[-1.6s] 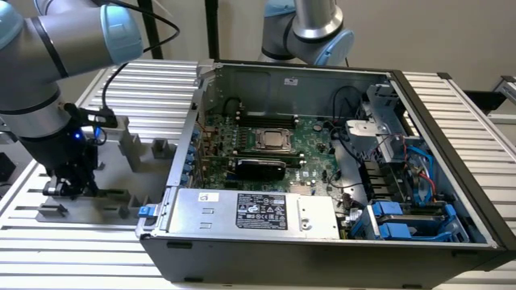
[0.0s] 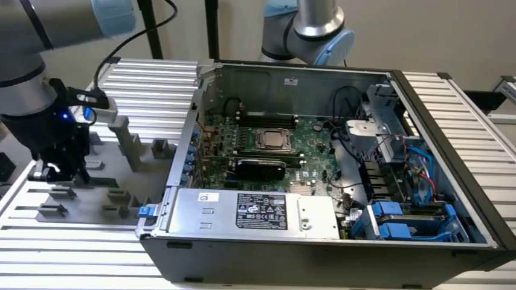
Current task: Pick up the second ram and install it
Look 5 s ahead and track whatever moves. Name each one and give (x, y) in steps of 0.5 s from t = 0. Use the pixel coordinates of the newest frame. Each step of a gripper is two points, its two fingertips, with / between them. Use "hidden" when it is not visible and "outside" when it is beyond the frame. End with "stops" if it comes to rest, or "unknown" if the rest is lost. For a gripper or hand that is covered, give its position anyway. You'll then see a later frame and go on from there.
green RAM stick: (78, 181) (75, 173) (71, 165) (69, 157) (71, 148) (78, 138) (85, 127) (93, 116) (104, 107) (118, 101) (135, 100)
gripper: (83, 182)/(83, 182) (78, 174)/(78, 174) (73, 166)/(73, 166) (72, 157)/(72, 157) (75, 148)/(75, 148) (82, 138)/(82, 138) (90, 127)/(90, 127) (100, 115)/(100, 115) (112, 105)/(112, 105) (127, 100)/(127, 100) (143, 99)/(143, 99)

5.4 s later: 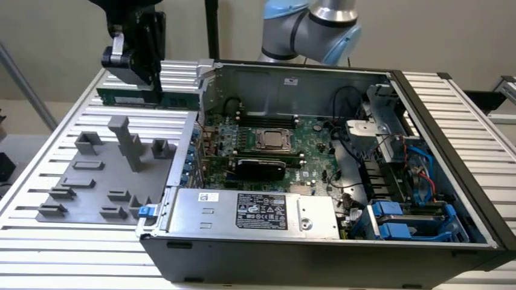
green RAM stick: (148, 99) (166, 100) (184, 101) (201, 102) (218, 103) (234, 105) (249, 107) (259, 107) (267, 107) (271, 105) (274, 104)
gripper: (157, 99)/(157, 99) (174, 100)/(174, 100) (191, 100)/(191, 100) (208, 102)/(208, 102) (225, 104)/(225, 104) (241, 106)/(241, 106) (256, 108)/(256, 108) (265, 108)/(265, 108) (272, 107)/(272, 107) (276, 105)/(276, 105) (279, 103)/(279, 103)

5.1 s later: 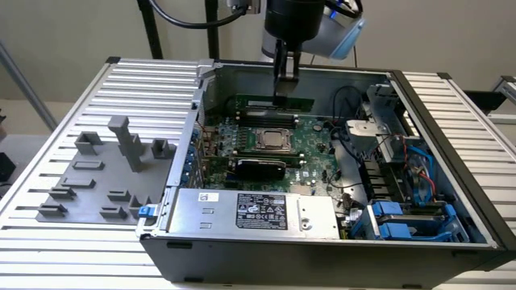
green RAM stick: (275, 104) (276, 103) (277, 102) (277, 103) (277, 103) (277, 104) (277, 106) (276, 109) (276, 111) (274, 115) (274, 119)
gripper: (279, 103)/(279, 103) (281, 101)/(281, 101) (281, 102)/(281, 102) (281, 103)/(281, 103) (281, 103)/(281, 103) (281, 103)/(281, 103) (281, 103)/(281, 103) (280, 107)/(280, 107) (279, 111)/(279, 111) (278, 115)/(278, 115) (277, 119)/(277, 119)

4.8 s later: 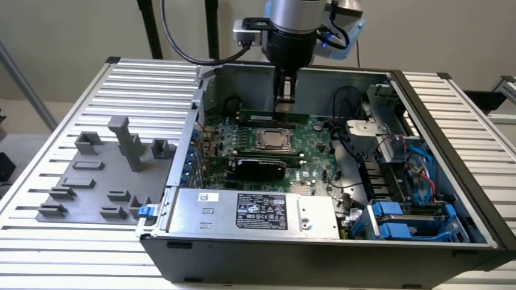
green RAM stick: (274, 117) (273, 121) (272, 126) (271, 129) (271, 133) (270, 136) (269, 140) (268, 143) (268, 146) stops
gripper: (278, 117)/(278, 117) (277, 122)/(277, 122) (276, 126)/(276, 126) (275, 130)/(275, 130) (274, 133)/(274, 133) (272, 136)/(272, 136) (272, 140)/(272, 140) (271, 143)/(271, 143) (271, 146)/(271, 146) stops

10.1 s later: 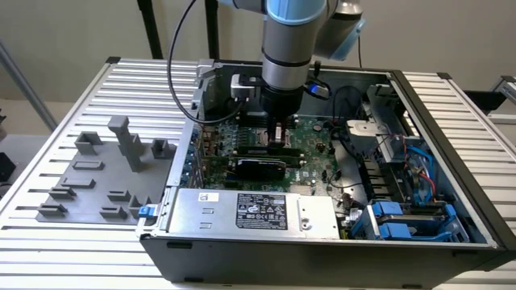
gripper: (272, 151)/(272, 151) (272, 152)/(272, 152) (272, 134)/(273, 163) (272, 130)/(274, 159) (272, 127)/(273, 155) (271, 144)/(271, 144) (271, 144)/(271, 144) (271, 144)/(271, 144) (271, 144)/(271, 144) (271, 146)/(271, 146) (270, 149)/(270, 149)

